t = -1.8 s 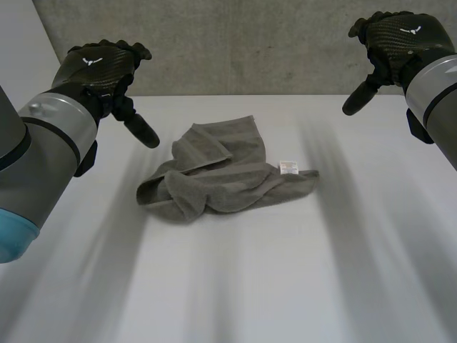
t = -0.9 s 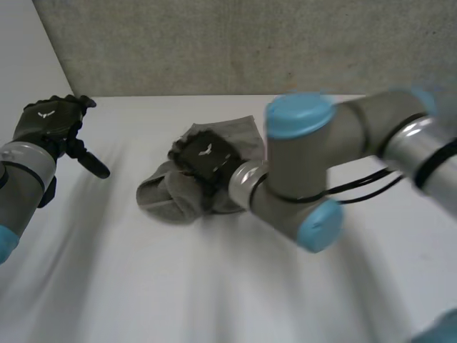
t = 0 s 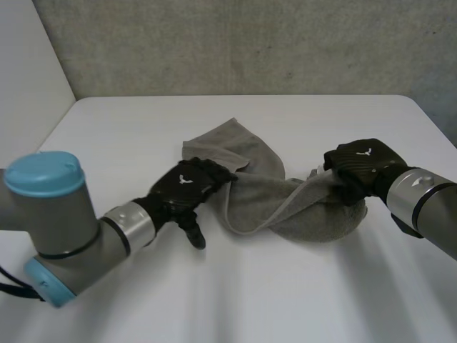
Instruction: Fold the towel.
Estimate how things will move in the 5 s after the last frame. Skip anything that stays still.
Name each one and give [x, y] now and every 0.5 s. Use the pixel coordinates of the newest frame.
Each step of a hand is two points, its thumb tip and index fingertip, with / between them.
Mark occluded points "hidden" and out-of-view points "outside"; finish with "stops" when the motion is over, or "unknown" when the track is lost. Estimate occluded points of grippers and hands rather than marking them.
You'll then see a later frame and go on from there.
gray towel: [275, 187] [276, 189] [284, 182] [277, 150] [200, 57] [246, 177] [250, 184] [253, 190] [257, 197] stops
left robot hand: [201, 246]/[235, 177] [226, 225]/[258, 186] [208, 195]/[235, 163] [187, 141]/[200, 118] outside [174, 211]/[186, 180] [184, 210]/[199, 182] [194, 210]/[211, 185] [205, 209]/[224, 187] [198, 209]/[216, 187] [192, 208]/[209, 186]
right robot hand: [341, 197]/[328, 170] [346, 200]/[333, 173] [355, 182]/[346, 156] [321, 96]/[307, 75] [327, 10]/[318, 0] [315, 186]/[300, 164] [319, 195]/[305, 173] [323, 205]/[311, 181] [328, 214]/[316, 189] [331, 212]/[319, 187] [334, 210]/[322, 185]

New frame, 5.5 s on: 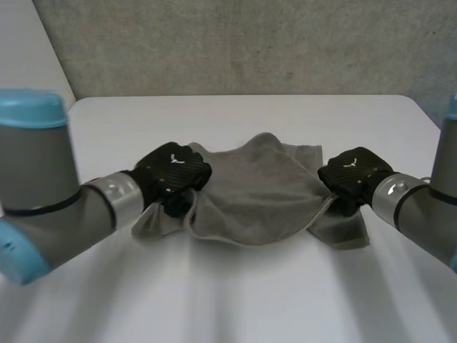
gray towel: [253, 194] [264, 200] [240, 103] [223, 38] [229, 102] [235, 157] [239, 171] [243, 186] [248, 191] [250, 192] [251, 194]
left robot hand: [186, 207]/[201, 186] [136, 191]/[149, 167] [132, 105]/[142, 84] [128, 49]/[135, 31] [126, 113]/[132, 96] [123, 167]/[127, 151] [114, 180]/[117, 165] [105, 192]/[107, 179] [127, 172]/[133, 157] [145, 163]/[157, 135] [136, 186]/[150, 135]
right robot hand: [337, 207]/[324, 182] [338, 189]/[319, 168] [328, 92]/[314, 76] [321, 31]/[311, 18] [324, 115]/[314, 96] [331, 183]/[321, 160] [355, 188]/[338, 165] [378, 193]/[356, 170] [363, 173]/[344, 155] [346, 155]/[330, 130] [361, 179]/[343, 136]

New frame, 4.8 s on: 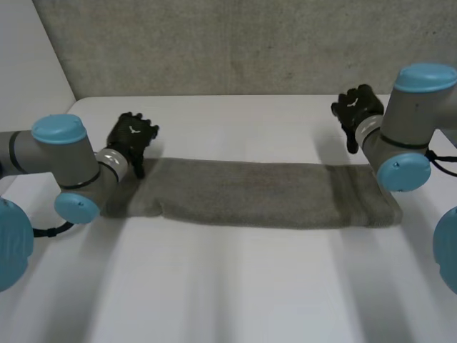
gray towel: [251, 194] [251, 194] [268, 194] [273, 195] [265, 201] [252, 194] [242, 199] [243, 202] stops
left robot hand: [141, 176]/[156, 129] [128, 201]/[140, 144] [139, 212]/[145, 152] [135, 210]/[139, 149] [134, 209]/[139, 148] [141, 200]/[147, 136] [182, 192]/[186, 127] [228, 199]/[233, 135] [232, 194]/[236, 131] [226, 233]/[228, 175] [218, 220]/[224, 154]
right robot hand: [353, 151]/[334, 109] [374, 221]/[356, 178] [379, 205]/[365, 178] [272, 181]/[250, 152] [286, 208]/[262, 170] [237, 219]/[219, 188] [232, 207]/[212, 196] [275, 215]/[258, 152] [284, 216]/[273, 160] [267, 222]/[258, 168] [263, 213]/[252, 154]

